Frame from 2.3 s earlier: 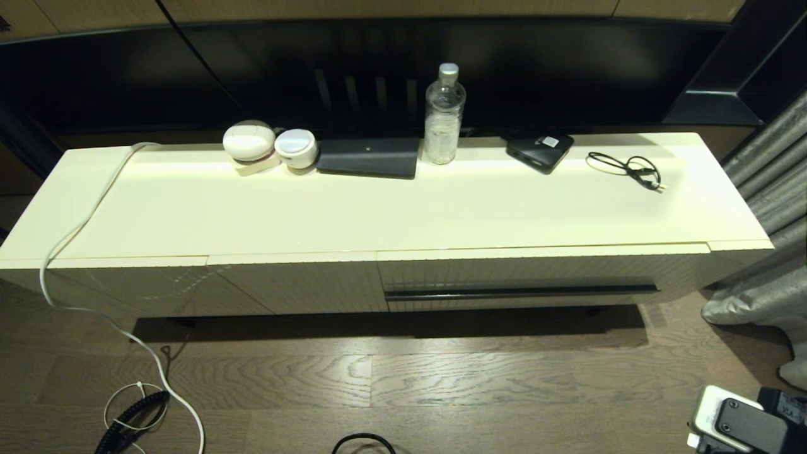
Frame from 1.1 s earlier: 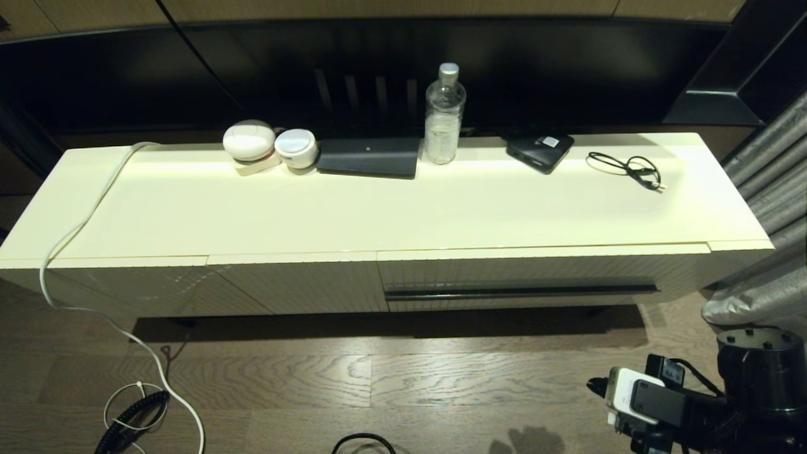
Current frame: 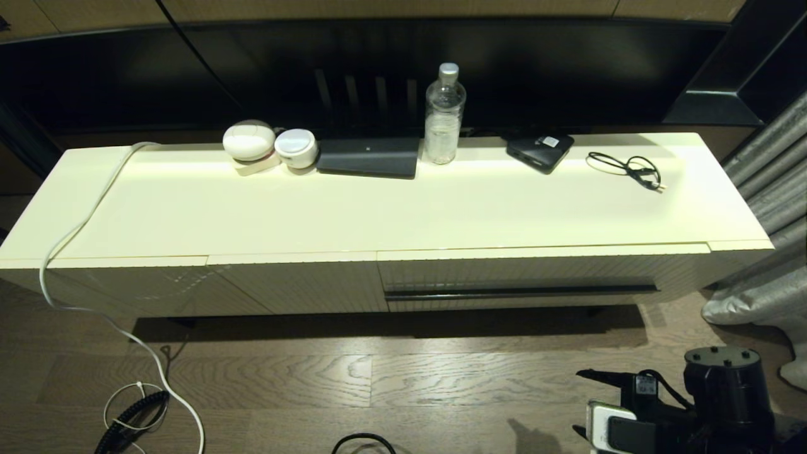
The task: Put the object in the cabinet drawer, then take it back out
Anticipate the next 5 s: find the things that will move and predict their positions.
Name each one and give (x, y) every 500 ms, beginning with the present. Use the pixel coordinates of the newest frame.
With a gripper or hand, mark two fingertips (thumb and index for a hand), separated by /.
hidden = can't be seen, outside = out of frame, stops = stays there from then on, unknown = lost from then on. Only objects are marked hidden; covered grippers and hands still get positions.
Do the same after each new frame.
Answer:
black smartphone: hidden hidden hidden hidden hidden hidden hidden hidden (1, 362) (2, 345) (5, 340)
thin white charging cable: (135, 411) (135, 411) (135, 411) (135, 411) (109, 412) (99, 432) (83, 434) (75, 428) (84, 436) (78, 438) (91, 441)
human hand: outside outside outside (130, 420)/(127, 430) (48, 421)/(54, 431) outside outside outside (0, 375)/(5, 392) (0, 357)/(9, 371) (0, 351)/(16, 363)
robot's right gripper: (578, 431)/(580, 379) (578, 439)/(577, 376) (571, 416)/(570, 354) (564, 395)/(565, 337) (559, 379)/(562, 324) (554, 364)/(556, 311) (551, 355)/(553, 304) (548, 343)/(552, 294) stops

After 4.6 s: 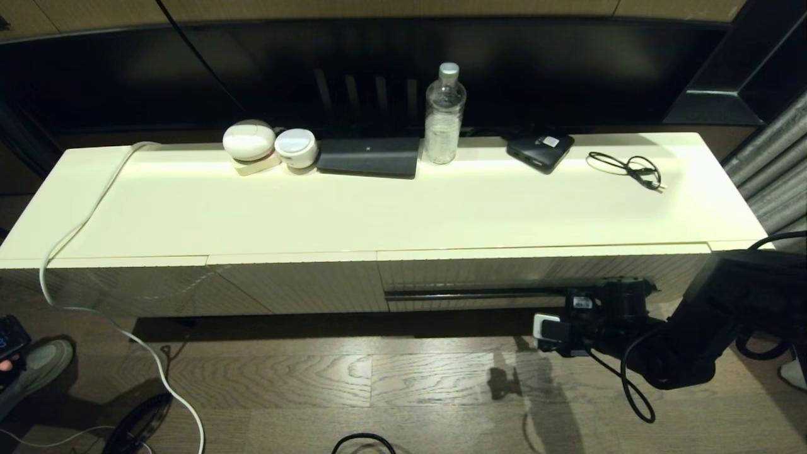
cream cabinet drawer: (527, 235) (527, 235) (532, 255) (540, 282) stops
black folded umbrella: hidden hidden (531, 251) (537, 277) stops
black smartphone: (3, 340) (6, 339) (6, 339) (5, 336) (1, 343) hidden hidden (35, 219) stops
thin white charging cable: (76, 438) (95, 442) (107, 445) (129, 446) (82, 444) (82, 443) (78, 435) (75, 409) (69, 388) (69, 383) (68, 378)
human hand: (0, 353)/(10, 366) (0, 350)/(17, 363) (0, 349)/(20, 361) (0, 346)/(17, 357) (0, 353)/(6, 366) outside (0, 236)/(9, 243) (34, 212)/(62, 213) (37, 209)/(67, 208) outside outside
robot's right gripper: (546, 342)/(550, 294) (548, 344)/(552, 296) (555, 373)/(558, 322) (562, 406)/(564, 350) (571, 431)/(571, 370) (587, 438)/(591, 371) (640, 428)/(664, 354) (659, 376)/(697, 306) (651, 313)/(676, 279) (645, 287)/(645, 286) (598, 289)/(598, 288)

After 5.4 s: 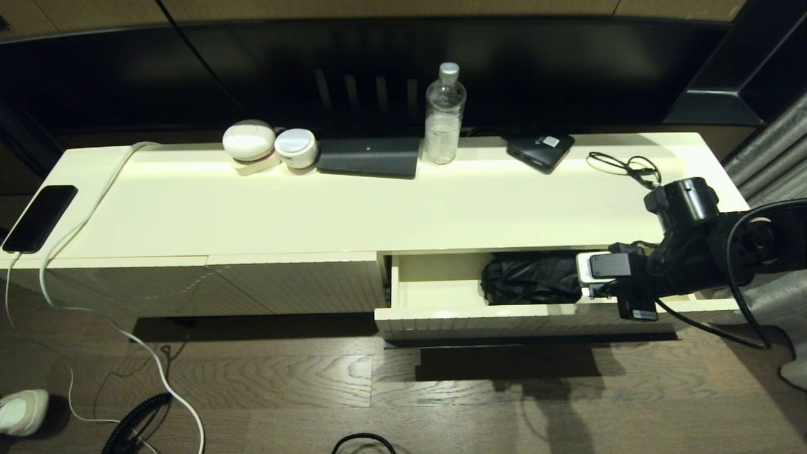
cream cabinet drawer: (540, 282) (540, 285) (541, 288) (541, 289) (541, 289) (541, 289) (543, 299) (546, 310) stops
black folded umbrella: (537, 277) (538, 280) (538, 283) (538, 284) (538, 284) (538, 284) (539, 292) (542, 303) stops
robot's right gripper: (587, 293)/(587, 291) (591, 306)/(591, 305) (604, 336)/(603, 335) (619, 342)/(619, 341) (606, 295)/(606, 294) (596, 303)/(596, 301) (602, 329)/(602, 328) (606, 357)/(606, 356) (608, 329)/(608, 327) (619, 306)/(619, 305) (606, 318)/(599, 294)

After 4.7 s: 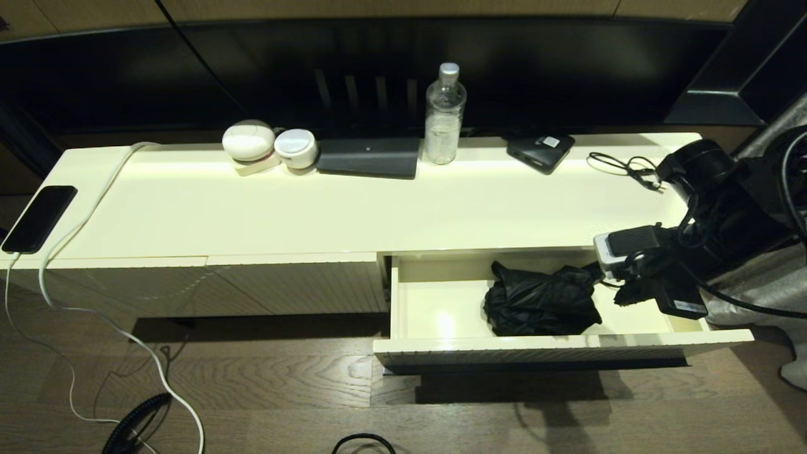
robot's right gripper: (618, 303)/(617, 302) (599, 325)/(589, 293) (591, 325)/(579, 280) (578, 313)/(570, 264) (579, 324)/(570, 273) (573, 336)/(565, 285) (570, 344)/(561, 293) (570, 345)/(561, 294) (571, 341)/(562, 289) (571, 326)/(564, 274) (579, 321)/(571, 266)

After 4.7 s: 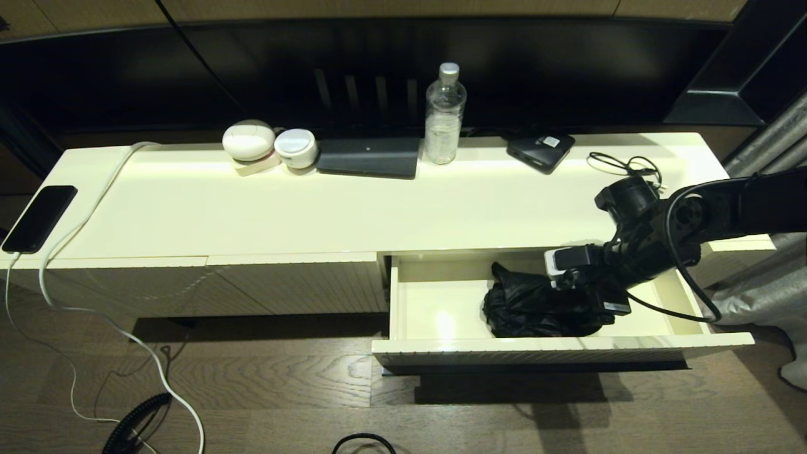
black folded umbrella: (543, 304) (543, 304) (543, 304) (544, 304) (545, 303) (563, 297) (582, 294) (607, 261) (602, 230) (565, 212) (554, 195)
robot's right gripper: (575, 326)/(567, 272) (583, 325)/(575, 271) (583, 338)/(573, 284) (580, 332)/(574, 300) (579, 316)/(578, 315) (594, 300)/(594, 299) (619, 275)/(619, 273) (654, 211)/(654, 209) (631, 168)/(631, 167) (599, 160)/(600, 159) (584, 139)/(585, 138)

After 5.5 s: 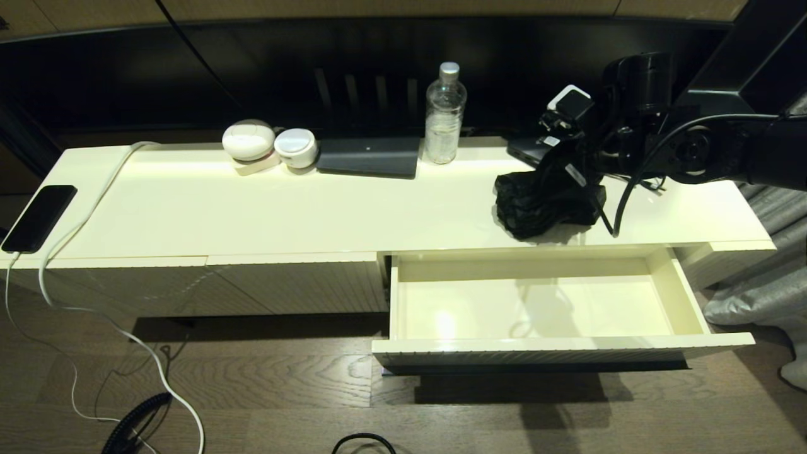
cream cabinet drawer: (546, 310) (546, 310) (546, 310) (546, 310) (546, 310) (546, 310) (546, 309) (543, 294) (538, 276) (534, 259) (530, 243)
water bottle with red and green label: hidden hidden hidden hidden hidden hidden (4, 139) (41, 131) (49, 129) stops
robot's right gripper: (576, 154)/(588, 145) (574, 148)/(615, 117) (598, 154)/(654, 110) (625, 271)/(640, 253) (607, 355)/(608, 354) (584, 378)/(585, 377) (583, 361)/(584, 360) (577, 344)/(577, 343) (571, 315)/(572, 314) (563, 296)/(564, 295) (556, 278)/(557, 277)

